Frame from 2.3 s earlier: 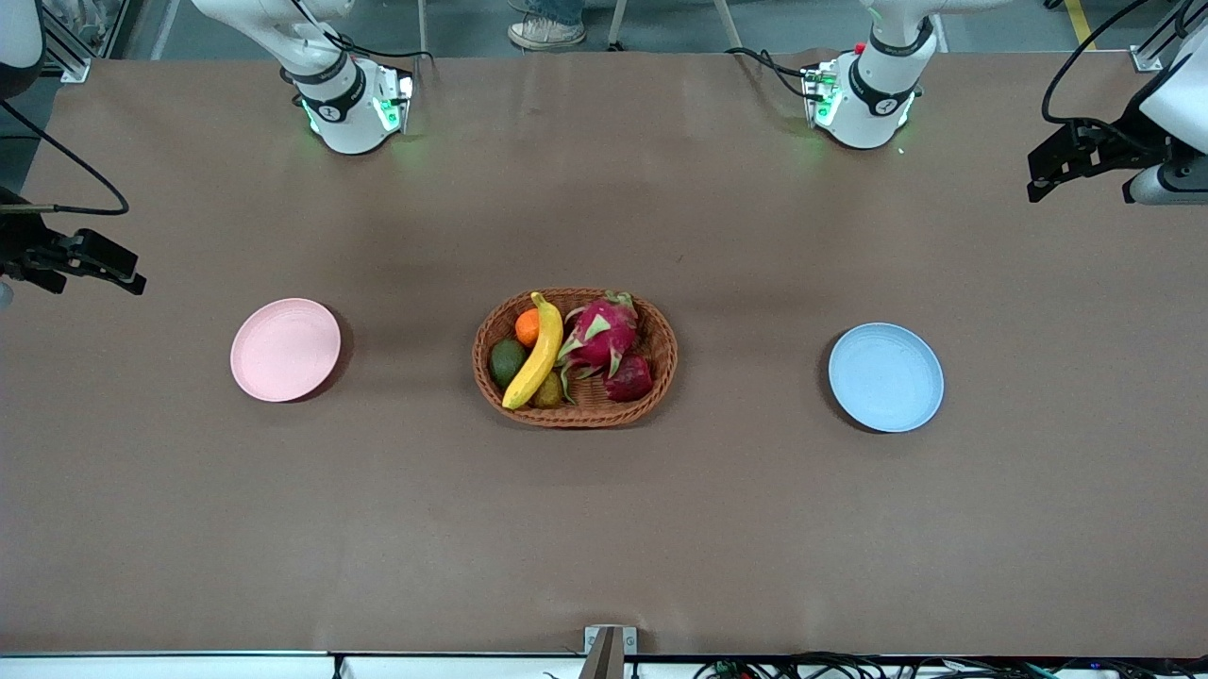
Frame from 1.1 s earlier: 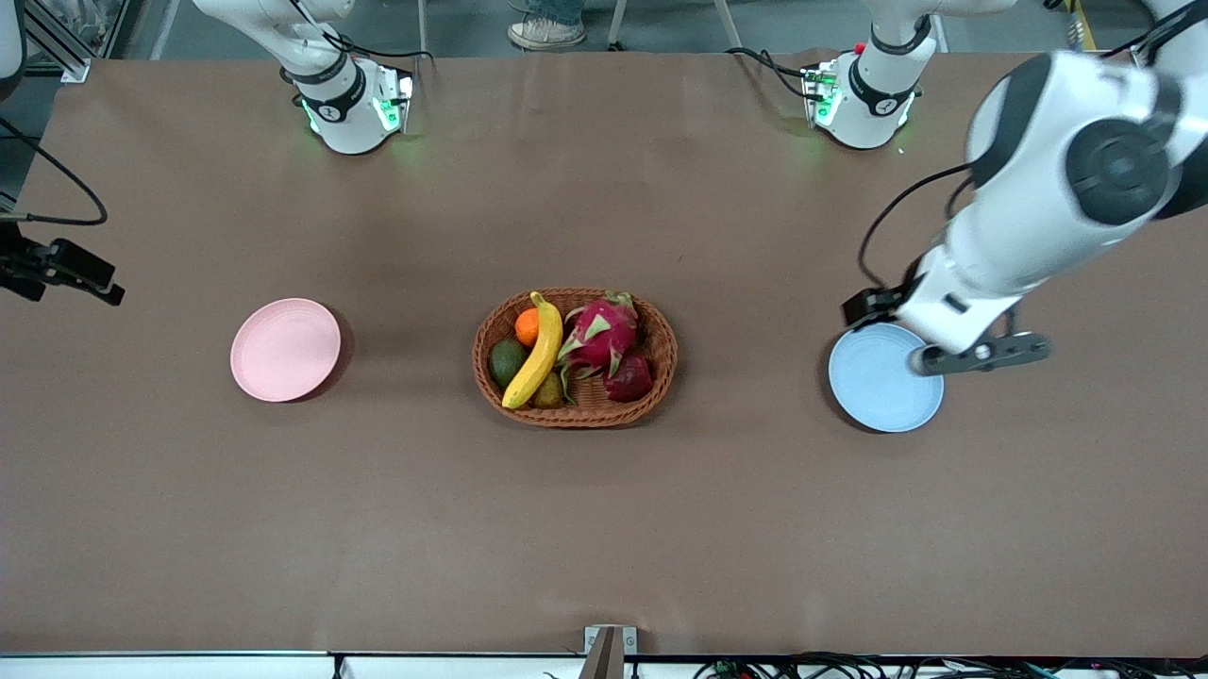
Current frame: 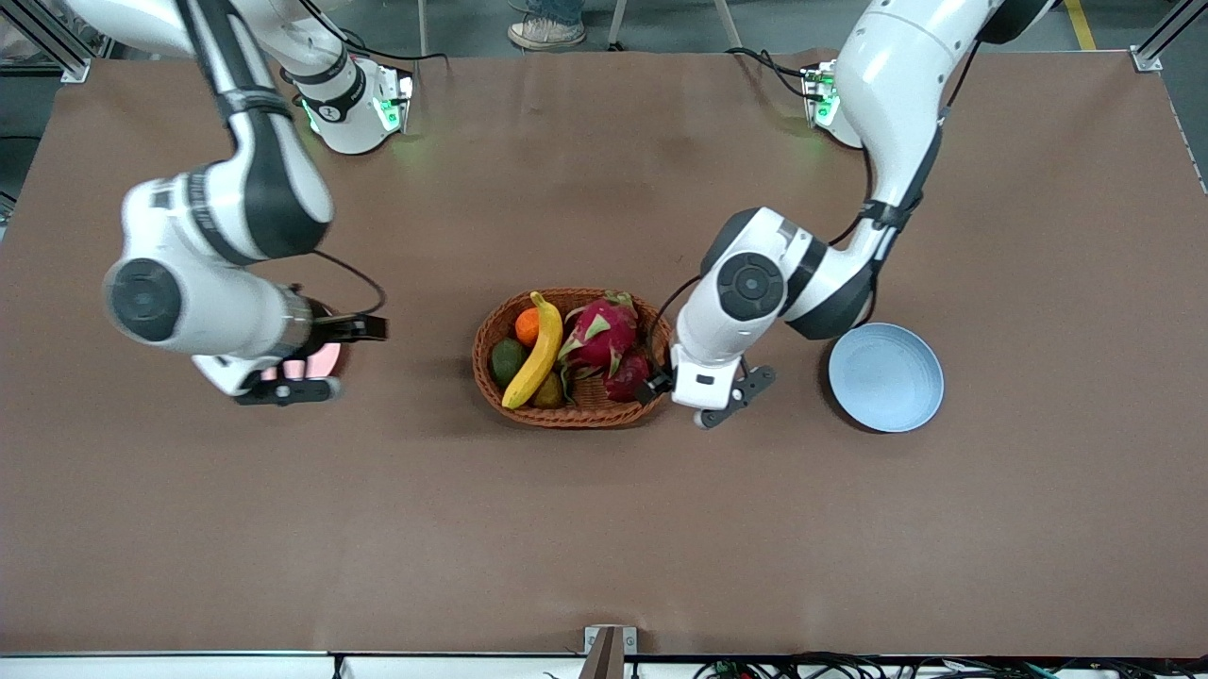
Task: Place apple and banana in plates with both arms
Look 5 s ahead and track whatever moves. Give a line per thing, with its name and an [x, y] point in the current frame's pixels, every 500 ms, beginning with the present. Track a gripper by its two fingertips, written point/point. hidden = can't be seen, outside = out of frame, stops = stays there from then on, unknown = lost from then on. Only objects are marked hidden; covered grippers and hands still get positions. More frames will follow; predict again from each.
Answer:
dark red apple: [629, 379] [629, 379] [629, 379] [629, 379] [634, 375] [699, 368] [800, 367] [865, 371] [880, 370] [893, 370] [897, 370]
robot's left gripper: [648, 397]/[691, 366] [625, 395]/[665, 366] [614, 396]/[651, 365] [609, 393]/[646, 363] [609, 391]/[639, 366] [670, 375]/[705, 346] [813, 387]/[851, 358] [858, 385]/[894, 359] [884, 385]/[919, 360] stops
robot's right gripper: [324, 338]/[381, 334] [454, 321]/[503, 323] [501, 308]/[540, 310] [511, 300]/[542, 301] [517, 296]/[547, 298] [521, 295]/[550, 298] [526, 293]/[552, 296] [527, 296]/[552, 299] [527, 301]/[552, 305] [528, 301]/[554, 304] [538, 304]/[565, 307]

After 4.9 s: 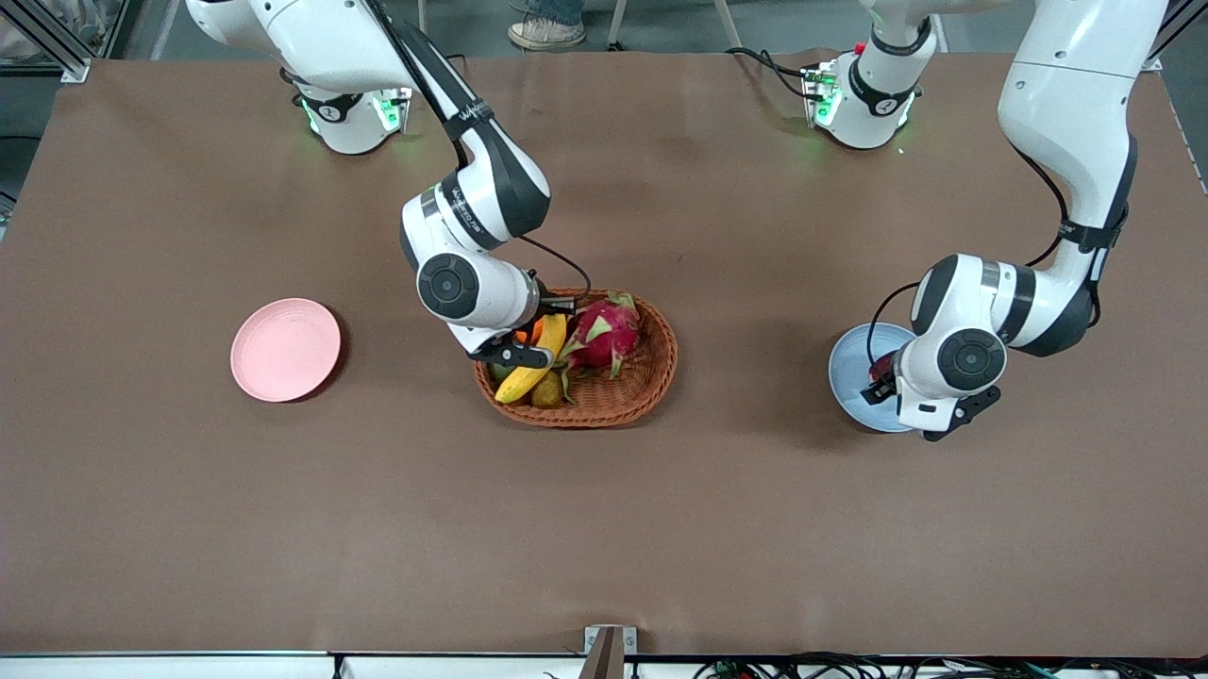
yellow banana: [538, 353] [538, 353] [538, 353] [536, 356] [476, 375] [347, 397] [245, 378] [269, 364] stops
robot's left gripper: [877, 389]/[919, 359] [878, 391]/[920, 360] [878, 391]/[920, 360] [878, 391]/[919, 360] [875, 393]/[917, 361] [876, 388]/[923, 353] [916, 382]/[978, 353] [979, 322]/[1058, 306] [1037, 256]/[1122, 253] [1026, 208]/[1112, 205] [1019, 204]/[1104, 202]
robot's right gripper: [539, 303]/[565, 306] [538, 309]/[564, 312] [543, 310]/[569, 313] [549, 311]/[566, 312] [534, 324]/[551, 326] [353, 352]/[372, 355] [243, 331]/[261, 329] [266, 311]/[281, 306] [255, 319]/[285, 309] [126, 324]/[187, 315] [32, 316]/[110, 314]

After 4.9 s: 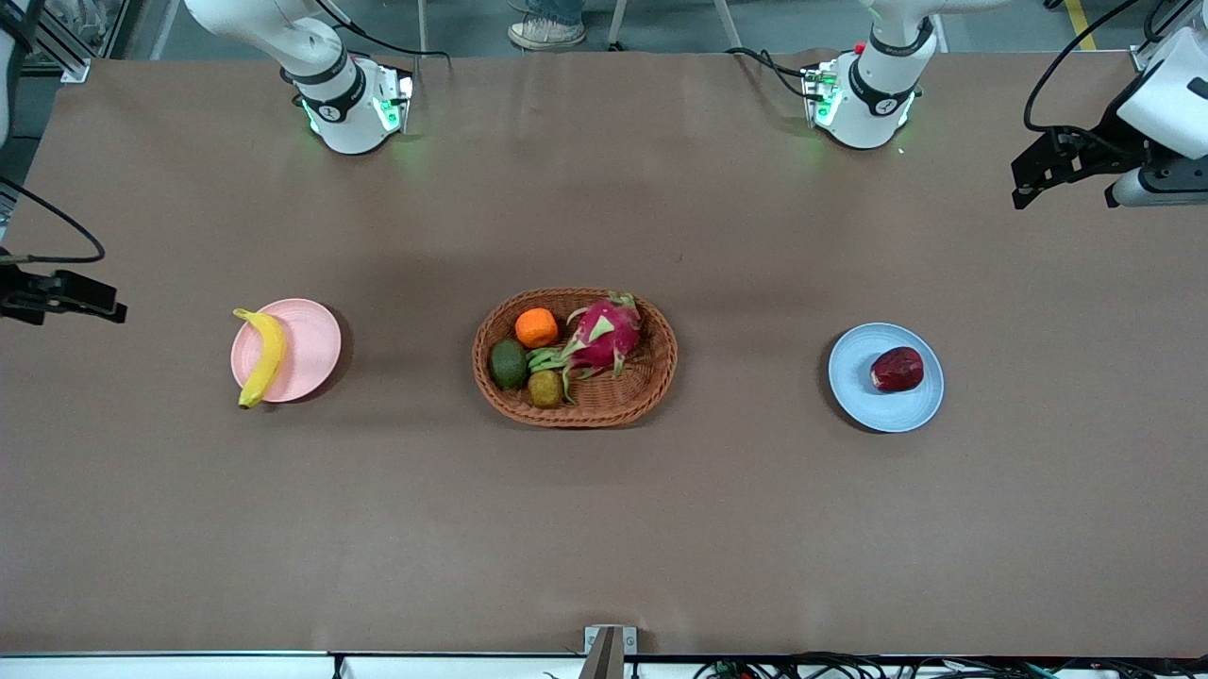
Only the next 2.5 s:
robot's right gripper: [49, 318]/[124, 316] [23, 314]/[102, 315] outside/[68, 323] [5, 286]/[81, 291] [31, 270]/[103, 273] [34, 247]/[108, 251]

